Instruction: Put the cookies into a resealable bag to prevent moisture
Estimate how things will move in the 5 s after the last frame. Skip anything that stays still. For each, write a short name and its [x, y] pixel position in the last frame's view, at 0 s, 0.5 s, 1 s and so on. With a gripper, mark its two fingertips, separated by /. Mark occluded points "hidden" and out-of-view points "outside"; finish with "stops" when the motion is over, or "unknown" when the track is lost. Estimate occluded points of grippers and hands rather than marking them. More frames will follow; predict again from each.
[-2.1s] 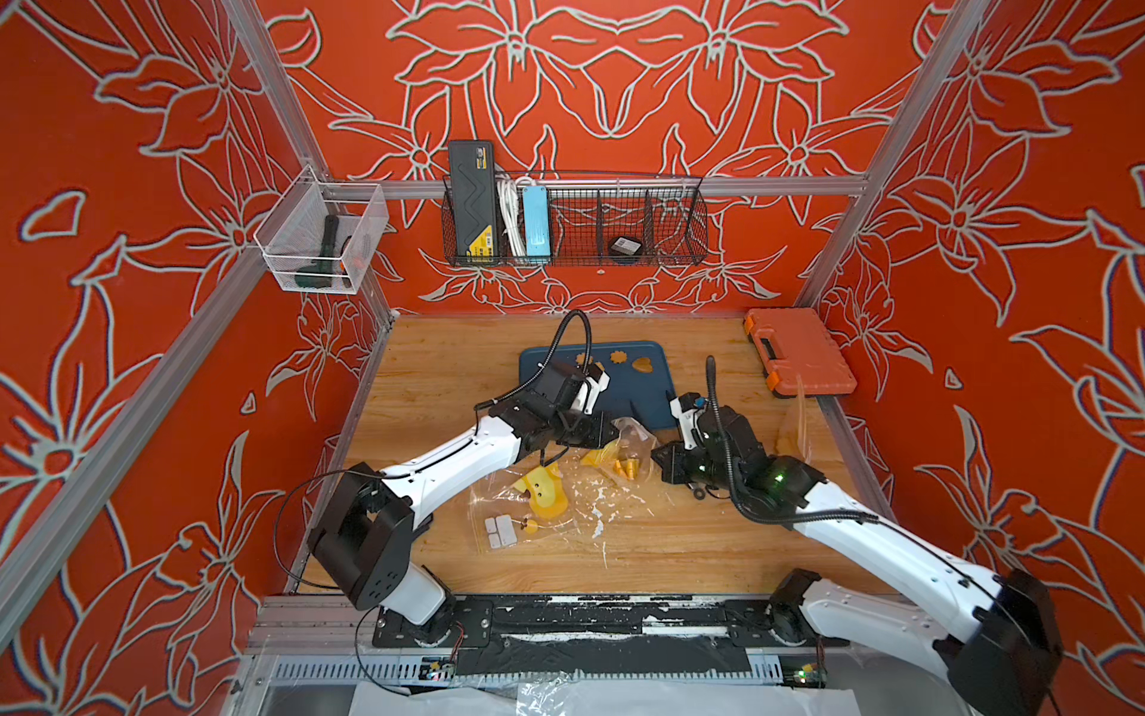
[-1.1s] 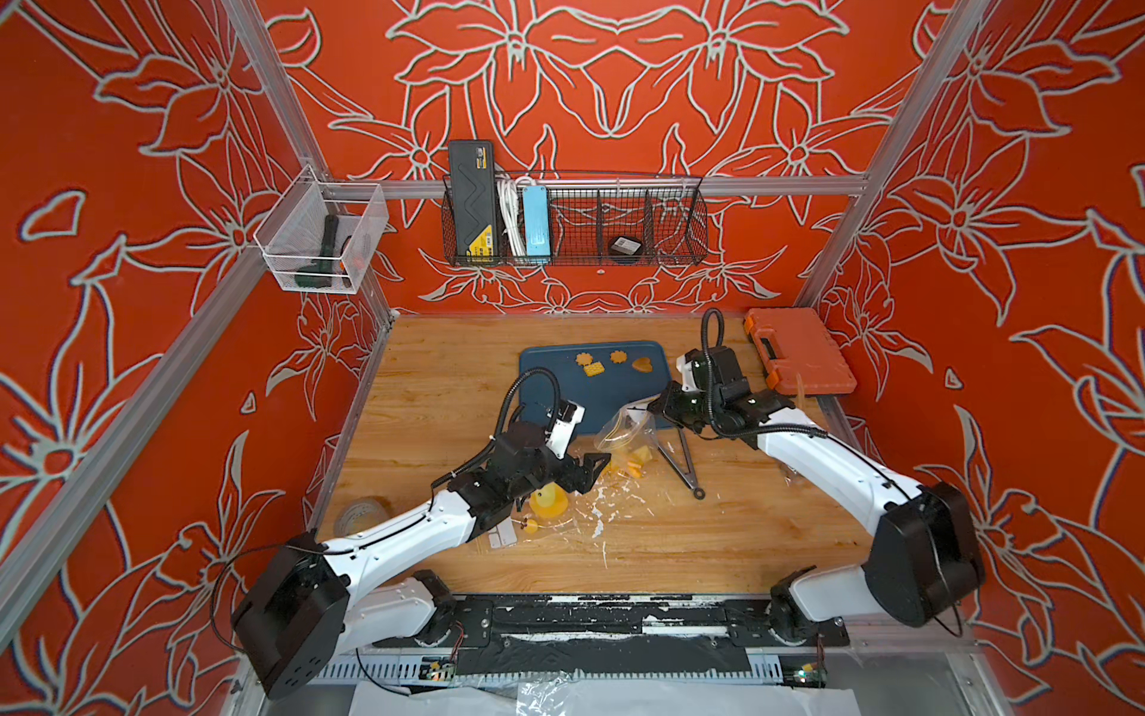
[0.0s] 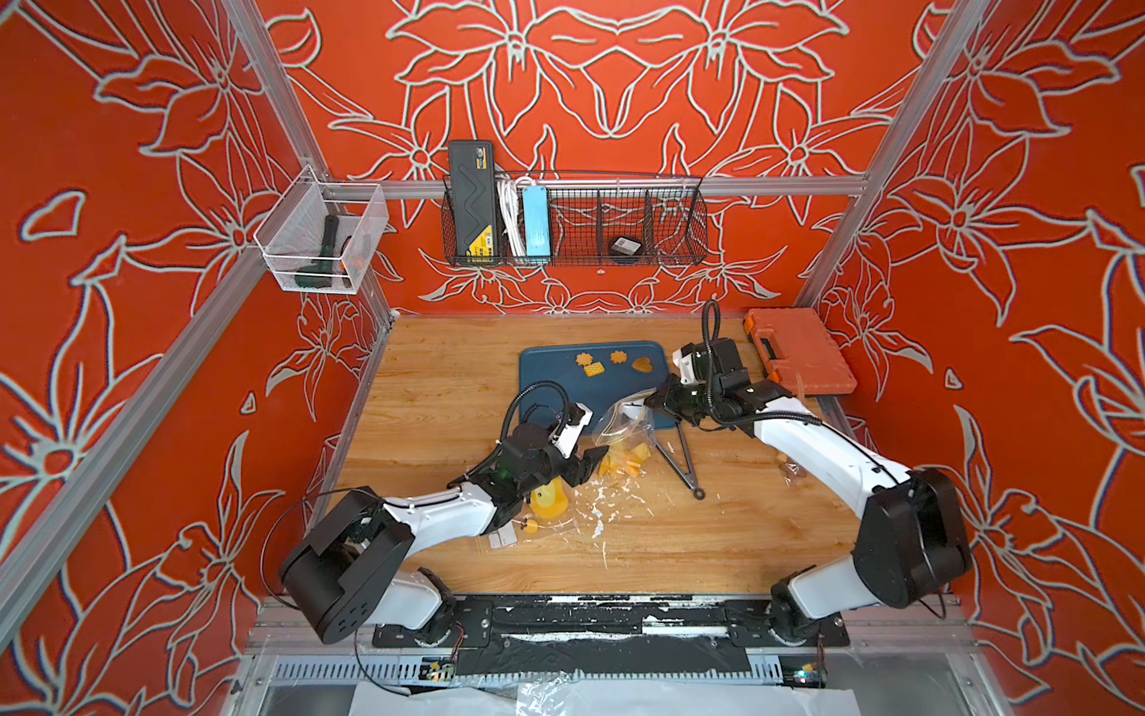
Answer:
left gripper: [590, 474]/[610, 447] [592, 469]/[614, 444] [592, 465]/[613, 441] [592, 462]/[609, 439] [590, 459]/[602, 439] [587, 445]/[597, 431] [580, 424]/[587, 415] [579, 418]/[584, 412] stops
right gripper: [644, 405]/[646, 397] [644, 405]/[646, 397] [645, 405]/[647, 397] [646, 405]/[648, 397] [650, 408]/[651, 399] [672, 426]/[668, 408] [675, 414]/[675, 391] [663, 405]/[665, 387] [649, 399]/[651, 387] [647, 400]/[649, 392] [649, 405]/[651, 399]

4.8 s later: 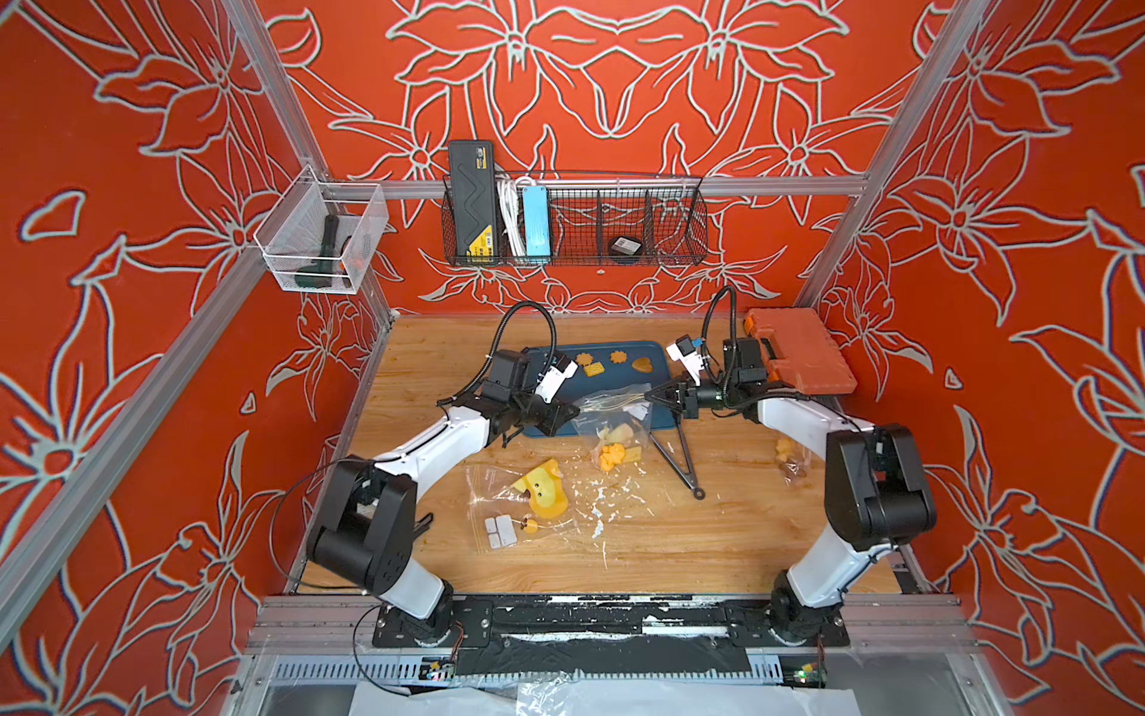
clear resealable bag filled with cookies: [615, 431] [614, 431] [612, 456] stops
left gripper: [576, 415]/[580, 410] [571, 413]/[574, 408] [581, 433]/[585, 428] stops
right gripper: [646, 397]/[648, 392] [655, 415]/[657, 410] [655, 431]/[657, 426] [655, 431]/[657, 426] [651, 439]/[653, 433] [652, 440]/[654, 434] [651, 442]/[653, 437] [651, 444]/[653, 439] [649, 444]/[651, 439] [646, 445]/[647, 440] [643, 447]/[642, 442]

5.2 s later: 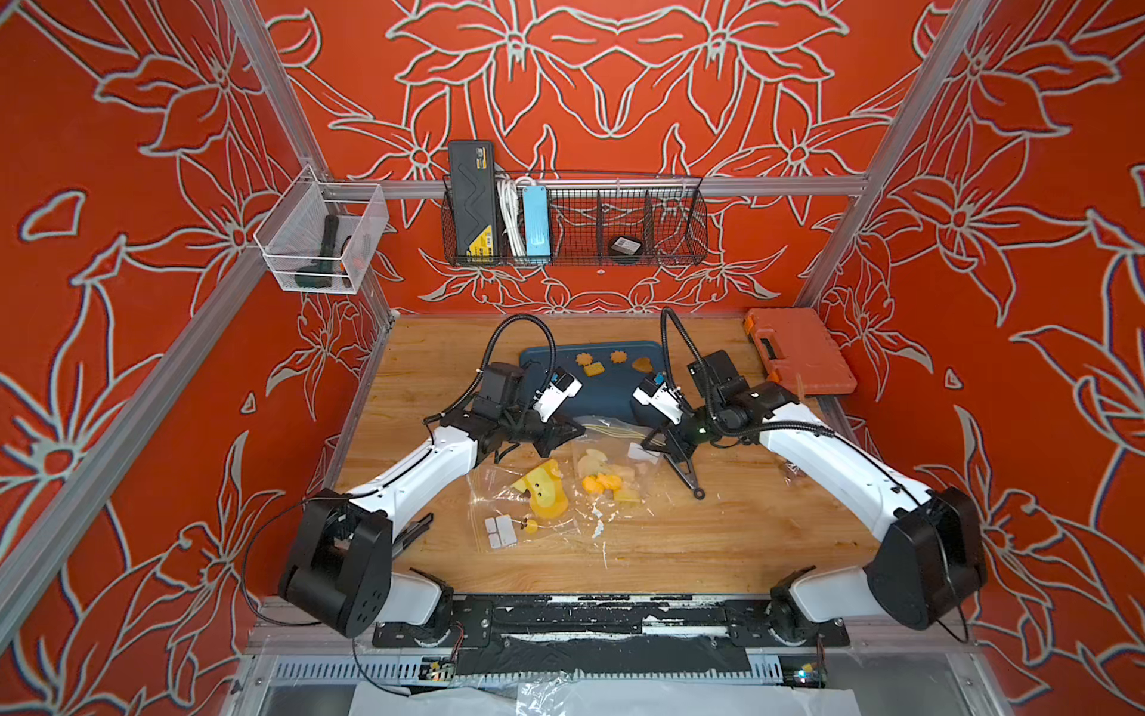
right gripper: [642, 447]/[641, 442] [639, 447]/[637, 442] [637, 447]/[635, 442] [636, 450]/[634, 445] [632, 452]/[631, 446] [628, 453]/[626, 447] [625, 452]/[623, 446] [620, 447]/[618, 441] [613, 440]/[611, 435] [606, 436]/[604, 430] [600, 433]/[598, 428]

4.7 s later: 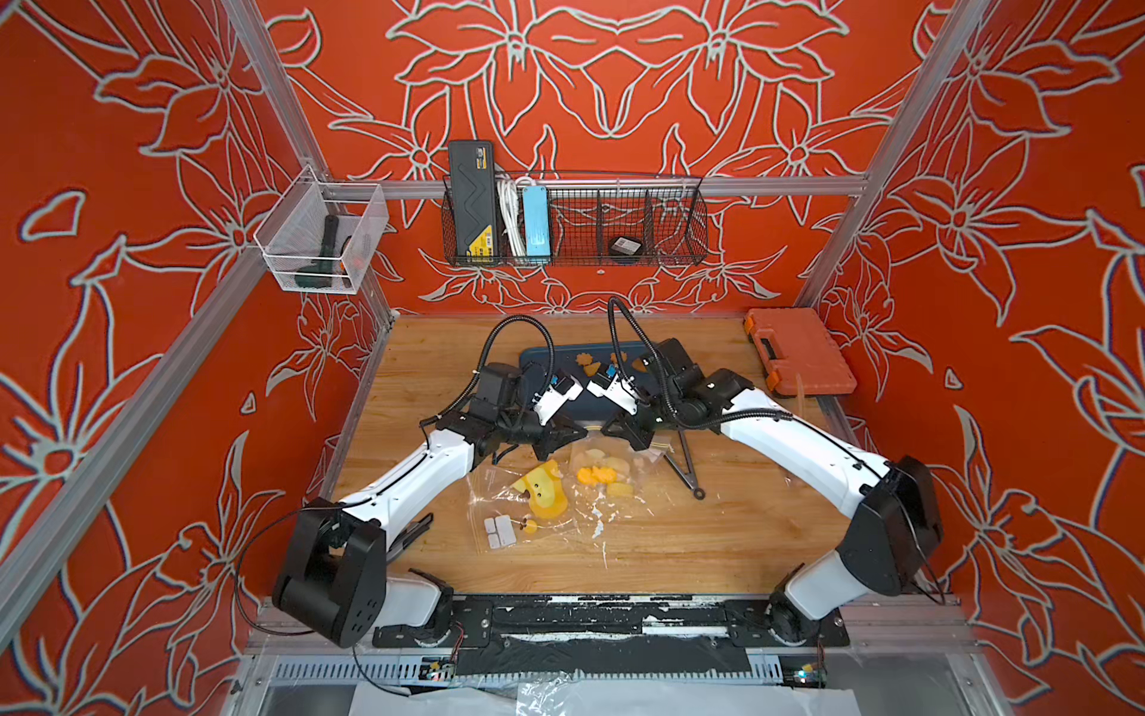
clear resealable bag filled with cookies: [608, 460] [607, 460] [605, 460] [605, 460] [605, 460] [605, 460] [608, 459] [608, 460] [611, 461] [612, 462] [652, 443]
right gripper: [603, 433]/[601, 428] [597, 433]/[595, 428] [593, 433]/[592, 428] [590, 433]/[590, 428] [594, 435]/[593, 429] [599, 437]/[598, 431] [619, 438]/[617, 433] [646, 444]/[646, 437] [647, 448]/[649, 441] [648, 449]/[649, 442] [682, 422]/[682, 413]

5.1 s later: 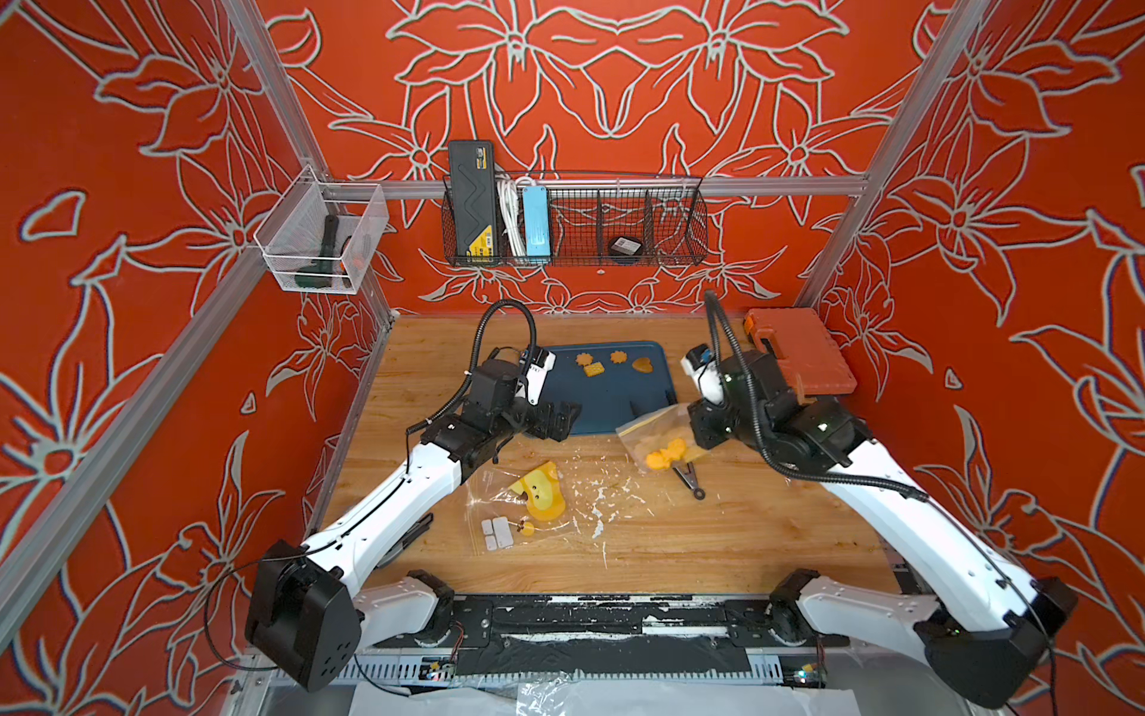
clear resealable bag filled with cookies: [662, 439] [725, 412] [766, 419] [770, 428] stops
clear resealable bag with yellow cartoon print: [521, 503] [521, 503] [521, 503] [521, 503] [521, 503] [519, 504] [522, 504] [536, 501] [582, 500] stops
left gripper: [567, 437]/[581, 408] [562, 441]/[574, 415] [557, 443]/[566, 418] [519, 440]/[513, 414] [487, 444]/[470, 418] [477, 451]/[458, 426] [477, 451]/[459, 426] [479, 451]/[461, 424] [511, 495]/[515, 479] [527, 509]/[532, 495] [545, 508]/[550, 494]
right gripper: [691, 415]/[691, 406] [741, 400]/[742, 392] [770, 410]/[773, 401] [688, 428]/[696, 419] [597, 480]/[610, 480] [551, 536]/[563, 545] [560, 529]/[567, 536] [582, 523]/[587, 530] [630, 519]/[634, 525] stops

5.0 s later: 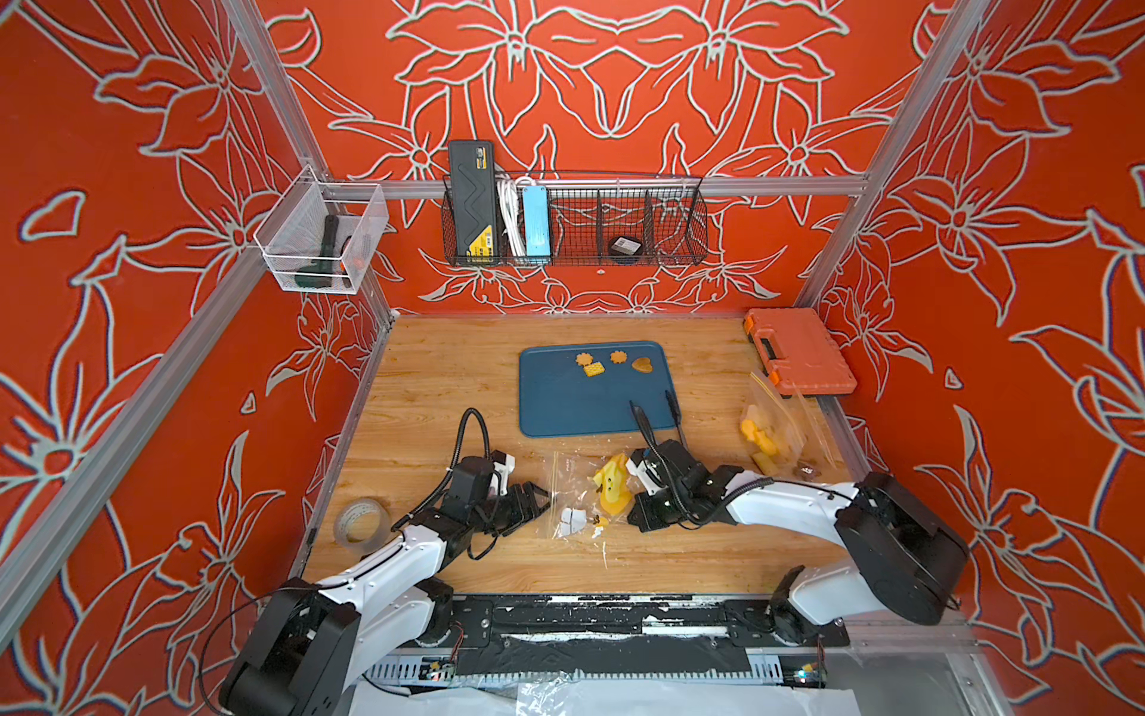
clear resealable bag with yellow cartoon print: [589, 494] [593, 493] [595, 487] [563, 448] [515, 392] [475, 346] [522, 387] [532, 390] [522, 376] stops
black kitchen tongs: [673, 446] [673, 446] [673, 446] [673, 446] [673, 446] [673, 446] [673, 446] [673, 444] [674, 425] [665, 403] [658, 390]
left gripper: [546, 508]/[551, 494] [550, 506]/[554, 497] [554, 498]/[557, 491] [537, 463]/[540, 455] [510, 413]/[512, 405] [489, 372]/[491, 363] [525, 399]/[527, 390] [534, 400]/[536, 391] [521, 384]/[523, 375] [515, 382]/[516, 373] [513, 383]/[513, 374]
right gripper: [628, 519]/[630, 523] [628, 510]/[630, 515] [627, 503]/[628, 508] [637, 498]/[641, 504] [652, 493]/[661, 501] [665, 488]/[679, 497] [664, 482]/[689, 483] [665, 468]/[691, 463] [670, 448]/[689, 438] [661, 421]/[678, 411] [655, 406]/[671, 396]

